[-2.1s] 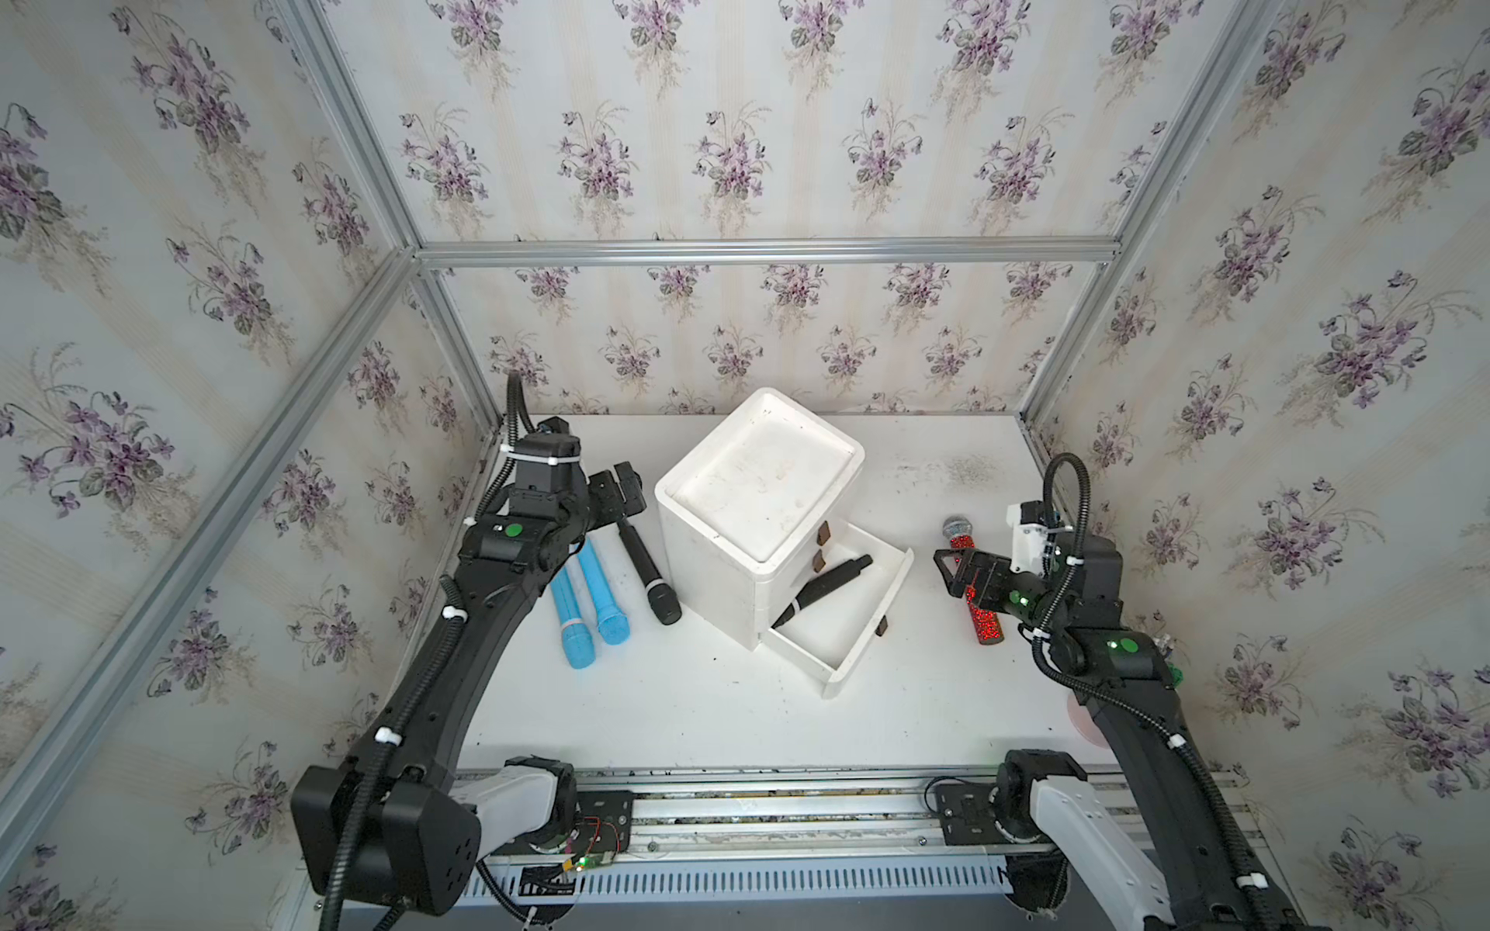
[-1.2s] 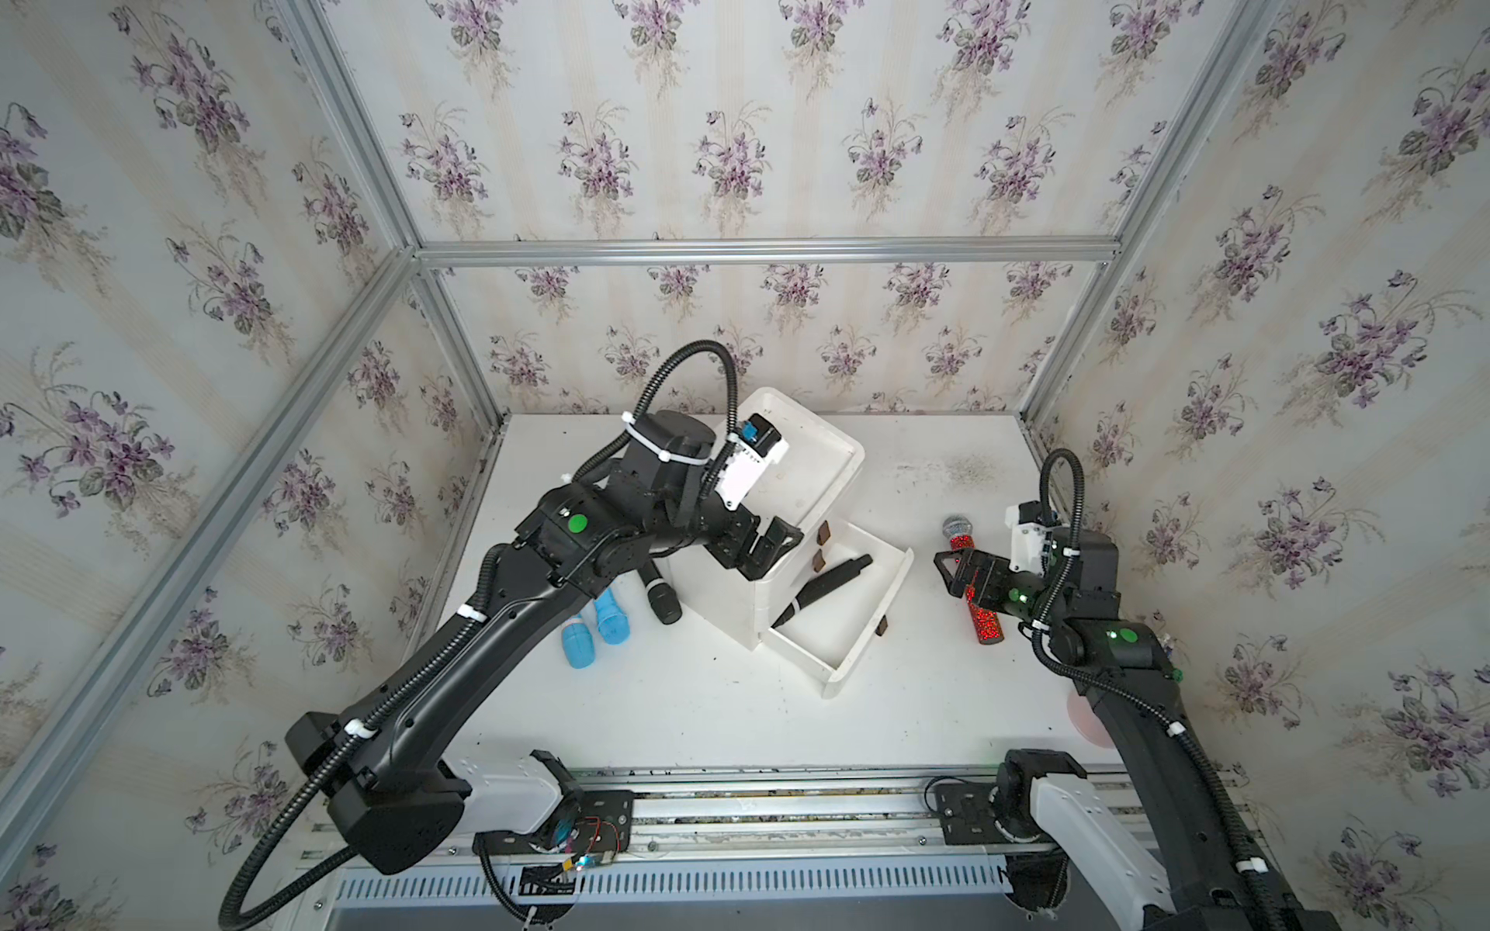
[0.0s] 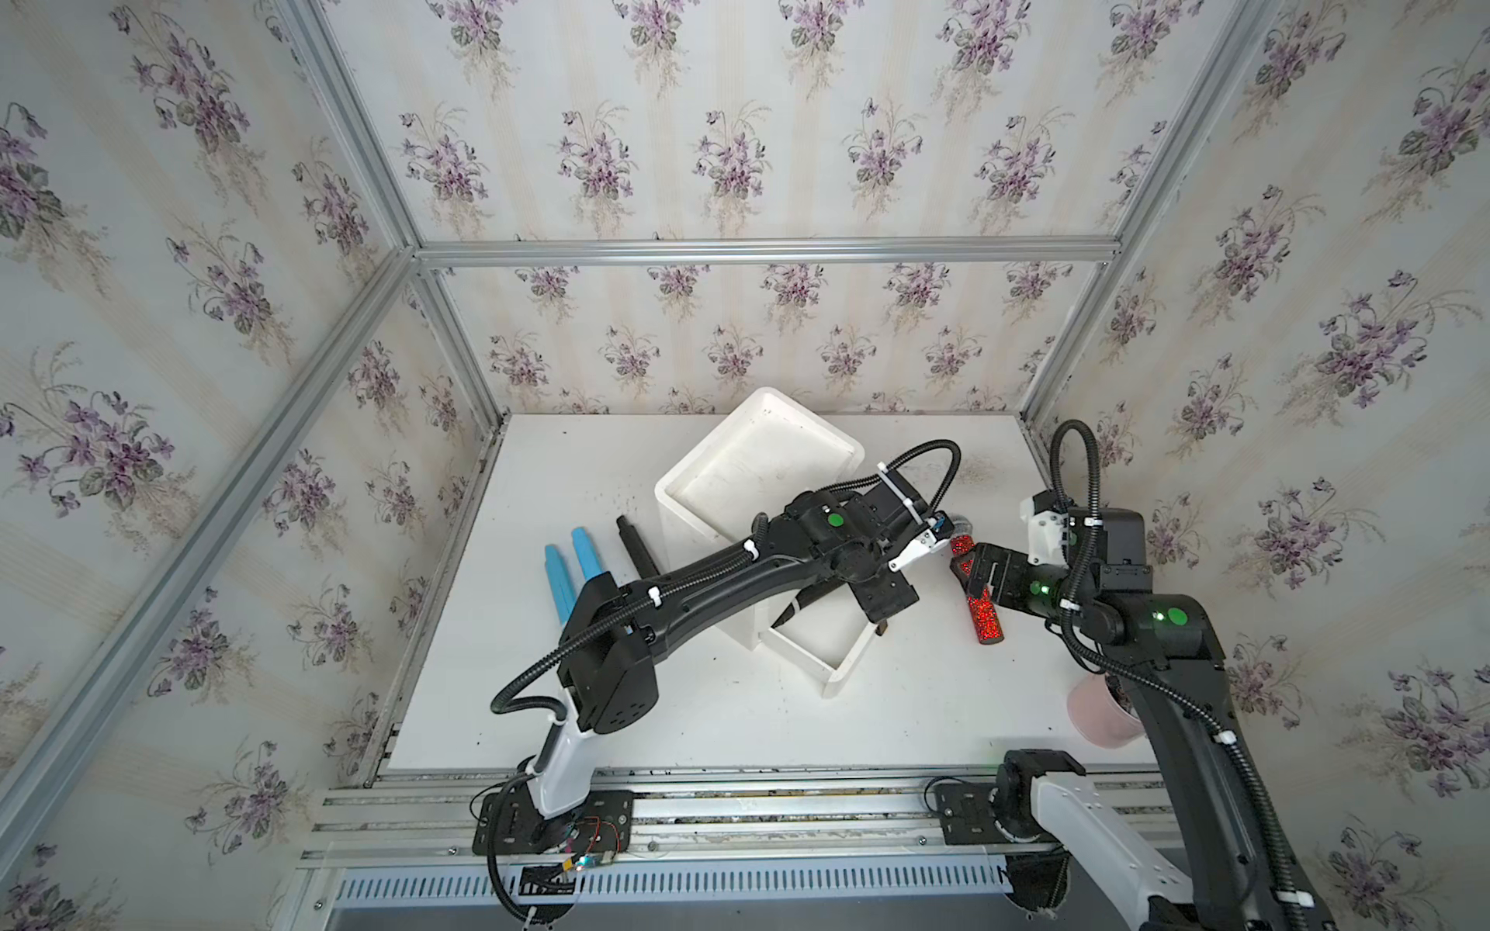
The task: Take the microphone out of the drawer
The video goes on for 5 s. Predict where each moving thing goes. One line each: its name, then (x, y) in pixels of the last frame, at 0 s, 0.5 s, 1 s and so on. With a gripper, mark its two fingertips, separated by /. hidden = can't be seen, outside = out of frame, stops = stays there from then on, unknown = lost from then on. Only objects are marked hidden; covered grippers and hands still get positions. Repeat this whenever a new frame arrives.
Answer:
black microphone with white band: (819, 594) (819, 594) (819, 594) (819, 594) (818, 596) (816, 599) (823, 598) (845, 572) (818, 521) (726, 473) (609, 480)
left gripper: (882, 621)/(917, 598) (877, 614)/(910, 592) (868, 613)/(900, 593) (861, 614)/(893, 591) (857, 617)/(888, 595) (855, 616)/(884, 595) (863, 597)/(888, 576) (873, 564)/(894, 545) (835, 513)/(852, 496) (739, 462)/(753, 443) (611, 465)/(623, 442)
right gripper: (971, 596)/(952, 563) (990, 607)/(979, 571) (994, 612)/(984, 572) (992, 610)/(983, 571) (992, 609)/(983, 569) (991, 607)/(982, 567) (990, 605)/(980, 566) (990, 604)/(979, 564) (983, 605)/(969, 564) (967, 609)/(947, 571) (960, 608)/(937, 571)

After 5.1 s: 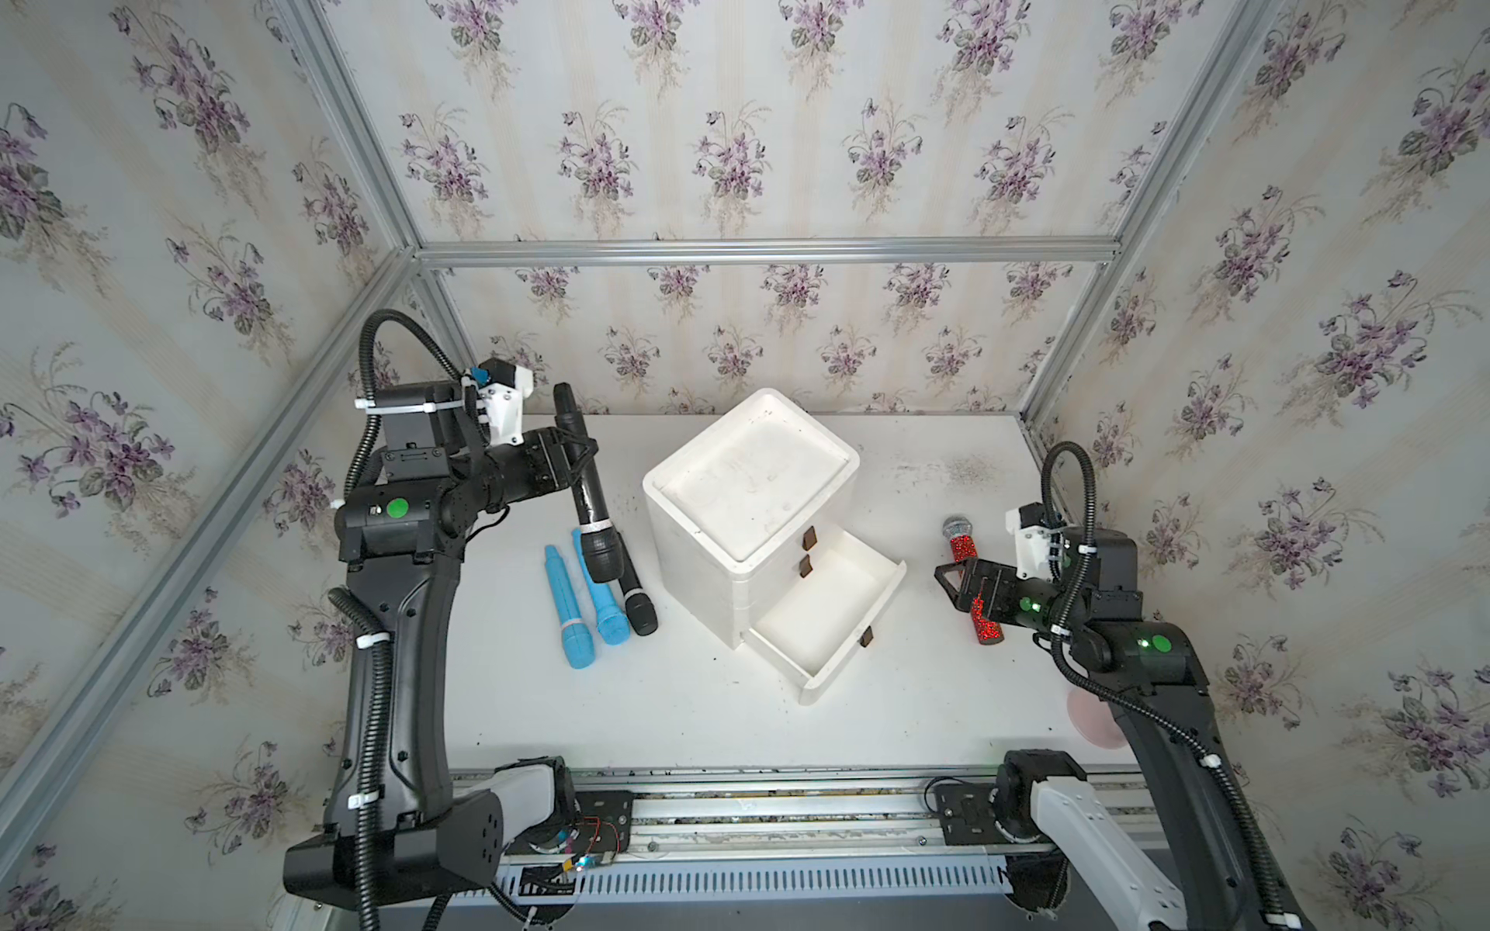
black microphone with white band: (584, 484) (582, 535) (573, 561) (545, 587) (521, 612) (542, 614) stops
left gripper: (584, 468)/(596, 445) (580, 512)/(591, 496) (570, 537)/(580, 521) (545, 565)/(554, 550) (524, 591)/(533, 575) (544, 587)/(556, 567) (554, 580)/(571, 559) (566, 549)/(582, 523) (595, 485)/(588, 450) (649, 467)/(651, 438) (710, 461)/(729, 442)
right gripper: (959, 607)/(936, 570) (957, 612)/(931, 573) (957, 617)/(929, 575) (957, 618)/(928, 575) (957, 619)/(927, 575) (957, 619)/(929, 575) (957, 619)/(929, 575) (952, 617)/(926, 577) (941, 613)/(919, 583) (917, 628)/(900, 603) (889, 647)/(878, 626)

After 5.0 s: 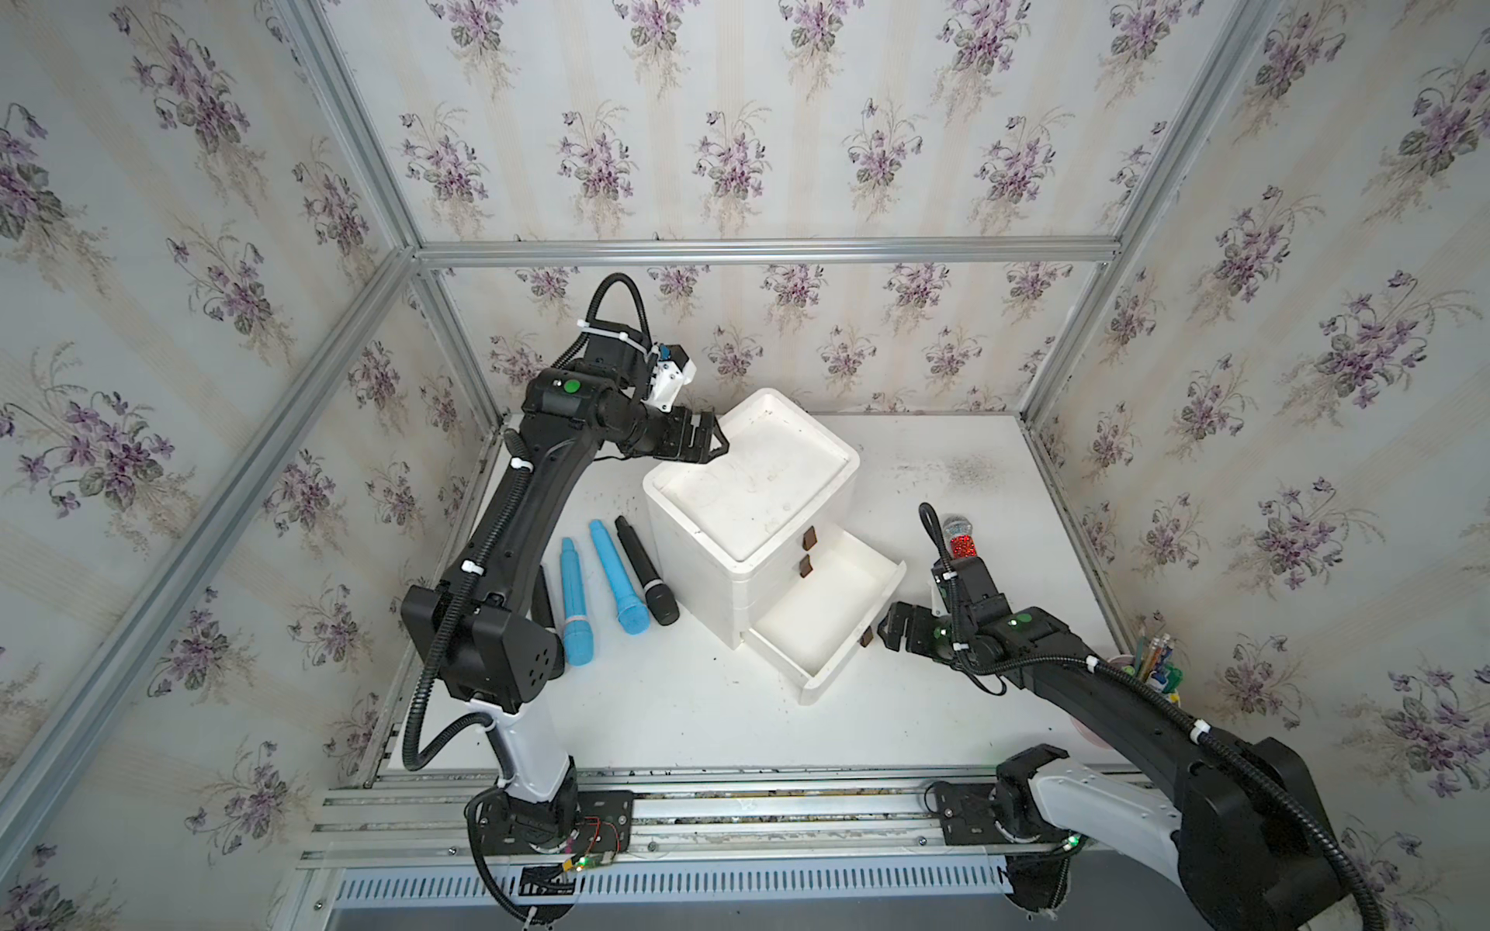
white drawer: (817, 612) (809, 603) (798, 591) (789, 585) (780, 580) (793, 584) stops
white drawer cabinet: (750, 512) (754, 514) (759, 517) (765, 520) (771, 524) (785, 528) stops
left gripper: (710, 461)/(729, 442) (720, 475)/(740, 461) (726, 484)/(747, 472) (733, 486)/(754, 475) (740, 489)/(761, 477) (752, 487)/(775, 476) (730, 472)/(750, 455) (660, 472)/(670, 440) (618, 530)/(619, 489) (607, 575)/(608, 535) (608, 588)/(628, 556)
right gripper: (889, 647)/(878, 626) (876, 637)/(863, 616) (859, 624)/(845, 603) (849, 617)/(836, 596) (838, 610)/(827, 589) (873, 595)/(861, 573) (910, 572)/(899, 547) (928, 555)/(923, 524) (927, 554)/(930, 519) (927, 562)/(934, 524) (933, 573)/(938, 530)

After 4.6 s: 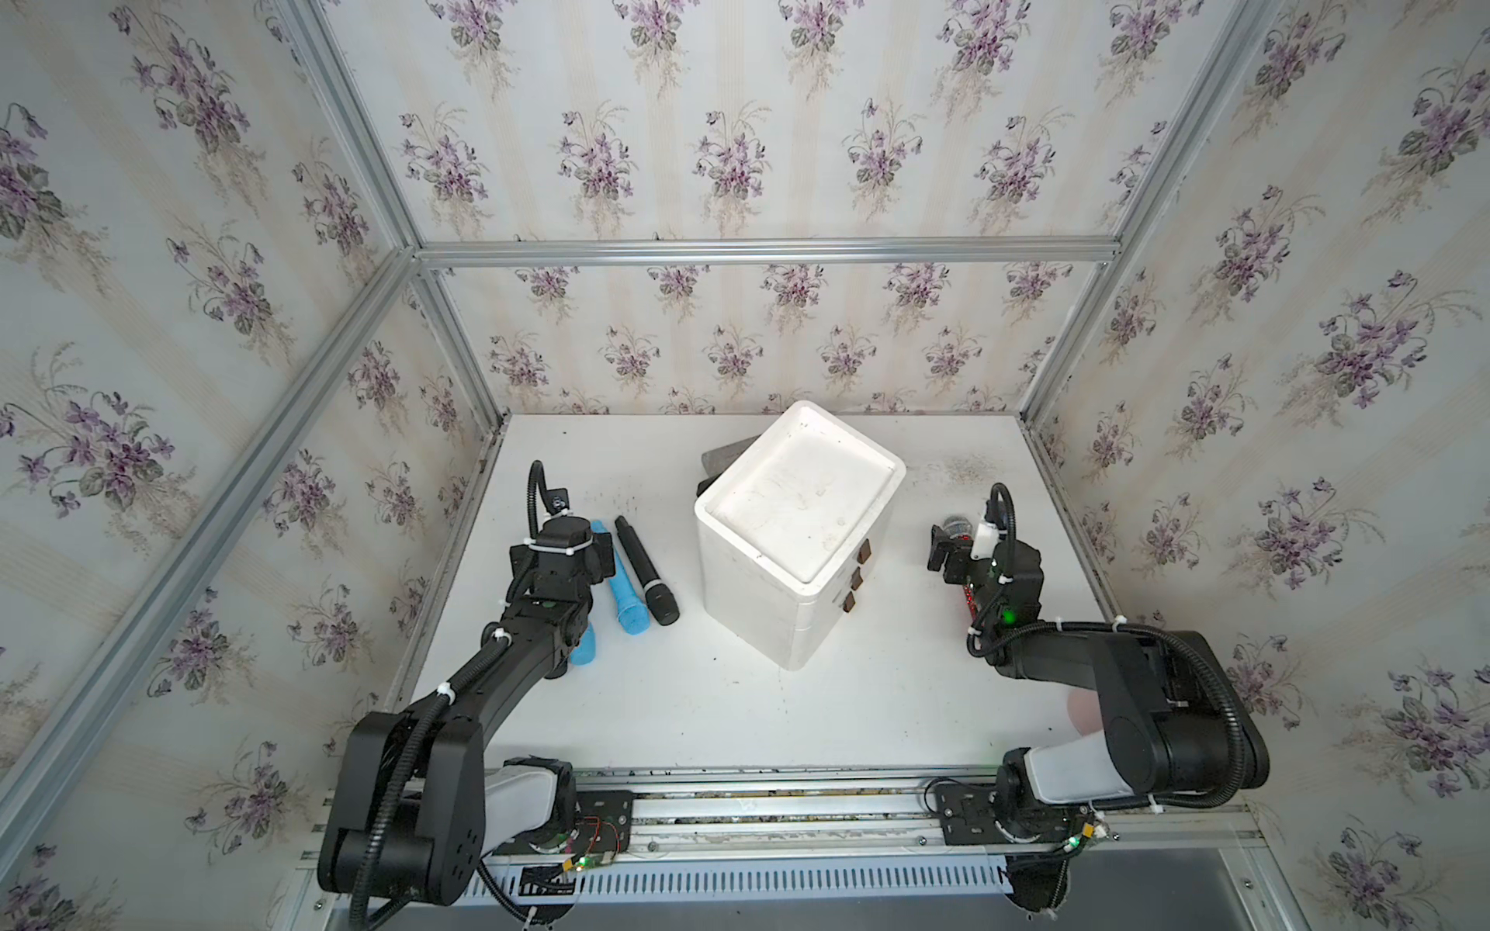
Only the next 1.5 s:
left gripper: (608, 577)/(608, 538) (608, 591)/(633, 561) stops

